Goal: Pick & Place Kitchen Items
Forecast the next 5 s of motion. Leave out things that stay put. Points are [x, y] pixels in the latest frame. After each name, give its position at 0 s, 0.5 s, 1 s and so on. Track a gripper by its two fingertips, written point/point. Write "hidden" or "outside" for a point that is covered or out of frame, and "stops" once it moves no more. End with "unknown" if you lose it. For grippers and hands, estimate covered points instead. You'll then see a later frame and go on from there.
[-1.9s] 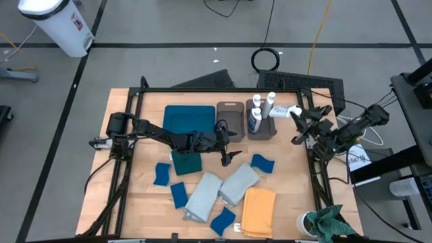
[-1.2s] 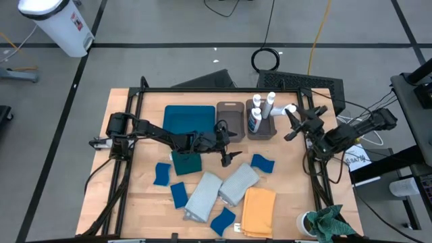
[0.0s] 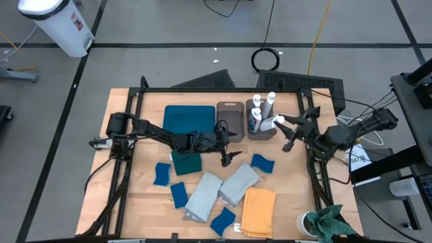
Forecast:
robot's right gripper: [277, 119]/[279, 115] [273, 112]/[275, 108] [273, 108]/[275, 104] [271, 108]/[273, 104] [268, 109]/[271, 106] stops

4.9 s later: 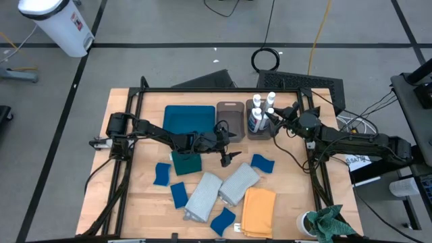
robot's right gripper: [267, 110]/[270, 107] [267, 111]/[270, 107] [266, 112]/[271, 106] [266, 111]/[272, 105] [267, 112]/[273, 105] [268, 111]/[274, 104] [271, 110]/[277, 103] [272, 111]/[277, 104] [271, 116]/[274, 108] [270, 129]/[270, 119] [273, 141]/[270, 131]

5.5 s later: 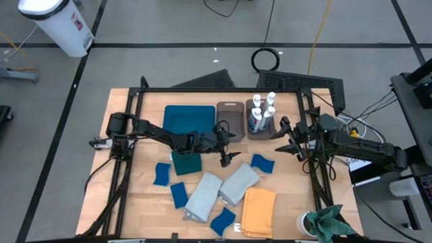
wavy blue sponge: [263, 163] [263, 163] [263, 163] [263, 163] [263, 163] [263, 163] [263, 162] [265, 161] [266, 157] [266, 154] [264, 154]
robot's right gripper: [275, 147]/[271, 138] [268, 153]/[264, 144] [257, 166]/[256, 156] [259, 170]/[259, 161] [261, 169]/[262, 159] [264, 167]/[265, 159] [265, 164]/[265, 161] [266, 163]/[266, 162] [267, 157]/[267, 157] [270, 153]/[270, 153] [267, 154]/[267, 153]

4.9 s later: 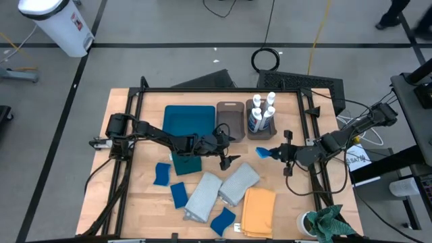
wavy blue sponge: [265, 153] [258, 157] [252, 160] [247, 164] [243, 167] [243, 166] [244, 166] [245, 166] [246, 165] [245, 157] [239, 137]
robot's left gripper: [236, 139]/[240, 156] [236, 140]/[241, 157] [240, 152]/[240, 171] [241, 153]/[240, 172] [241, 153]/[240, 172] [241, 157]/[241, 168] [241, 161]/[241, 166] [241, 162]/[241, 165] [241, 162]/[241, 163] [241, 158]/[241, 159] [234, 137]/[234, 138]
robot's right gripper: [269, 153]/[269, 152] [261, 157]/[261, 157] [254, 162]/[254, 162] [246, 167]/[246, 166] [244, 166]/[244, 165] [245, 166]/[244, 165] [245, 166]/[245, 165] [245, 168]/[244, 163] [255, 165]/[253, 153] [267, 144]/[268, 131] [268, 145]/[268, 133]

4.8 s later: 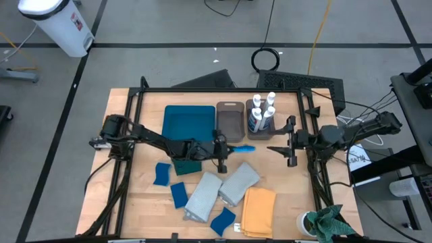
wavy blue sponge: [243, 149] [233, 118] [229, 117] stops
robot's left gripper: [238, 148]/[238, 149] [228, 118]/[228, 118] [222, 112]/[223, 113] [225, 117]/[226, 120] [224, 115]/[227, 122] [225, 116]/[229, 126] [224, 126]/[226, 139] [198, 154]/[199, 166] [158, 168]/[166, 175] stops

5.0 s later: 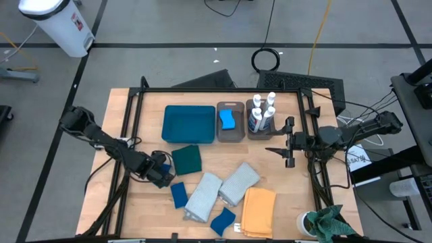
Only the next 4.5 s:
wavy blue sponge: [162, 174] [171, 167] [180, 160] [191, 152] [205, 145] [220, 138] stops
robot's left gripper: [158, 171]/[164, 175] [161, 171]/[161, 172] [170, 162]/[171, 163] [195, 147]/[196, 147] [215, 138]/[215, 139] [221, 138]/[222, 139] [222, 140]/[223, 141] stops
robot's right gripper: [266, 146]/[267, 134] [266, 146]/[266, 134] [265, 146]/[266, 135] [262, 148]/[262, 137] [255, 151]/[256, 140] [242, 149]/[242, 139] [232, 148]/[233, 138] [225, 149]/[226, 139] [225, 148]/[226, 139] [226, 146]/[226, 145]

